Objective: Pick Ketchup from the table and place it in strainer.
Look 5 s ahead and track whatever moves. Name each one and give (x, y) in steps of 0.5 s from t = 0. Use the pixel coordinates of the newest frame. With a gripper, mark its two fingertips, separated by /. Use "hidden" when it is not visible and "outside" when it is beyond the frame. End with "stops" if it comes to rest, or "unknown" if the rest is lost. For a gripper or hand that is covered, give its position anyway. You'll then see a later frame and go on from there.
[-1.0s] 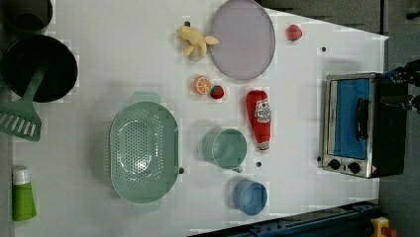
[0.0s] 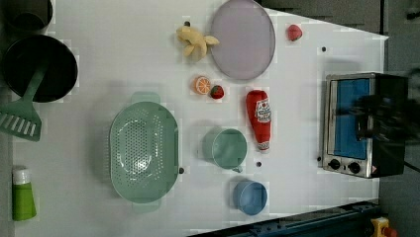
red ketchup bottle: (259, 118) (259, 118) (259, 118) (255, 123) (256, 122) (277, 121) (303, 109) (256, 131) (191, 159) (146, 162) (140, 158)
black robot gripper: (336, 112)/(354, 106) (291, 122)/(308, 119) (268, 118)/(286, 118) (250, 122)/(268, 122) (246, 124)/(262, 123) (266, 123)/(280, 123) (288, 112)/(305, 114) (240, 134)/(258, 136) (174, 162)/(191, 164) (138, 165)/(161, 167) (171, 155)/(191, 156)

